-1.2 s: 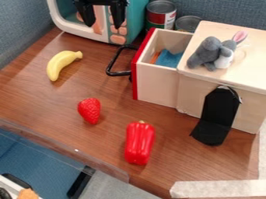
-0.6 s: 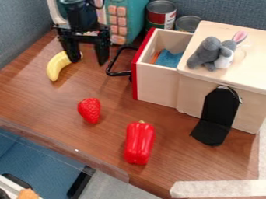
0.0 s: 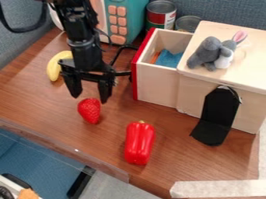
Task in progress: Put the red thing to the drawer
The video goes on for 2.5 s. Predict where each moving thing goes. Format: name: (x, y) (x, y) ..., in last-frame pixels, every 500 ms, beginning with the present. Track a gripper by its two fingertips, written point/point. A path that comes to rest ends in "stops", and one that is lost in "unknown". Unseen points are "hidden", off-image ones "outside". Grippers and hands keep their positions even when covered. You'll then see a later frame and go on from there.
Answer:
red toy strawberry: (89, 110) (91, 109) (89, 102) (97, 86) (143, 32) (168, 29)
black robot gripper: (76, 97)/(104, 103) (76, 107)/(103, 114) (75, 103)/(101, 110) (84, 90)/(110, 96) (130, 38)/(159, 42) (153, 35)/(181, 40)

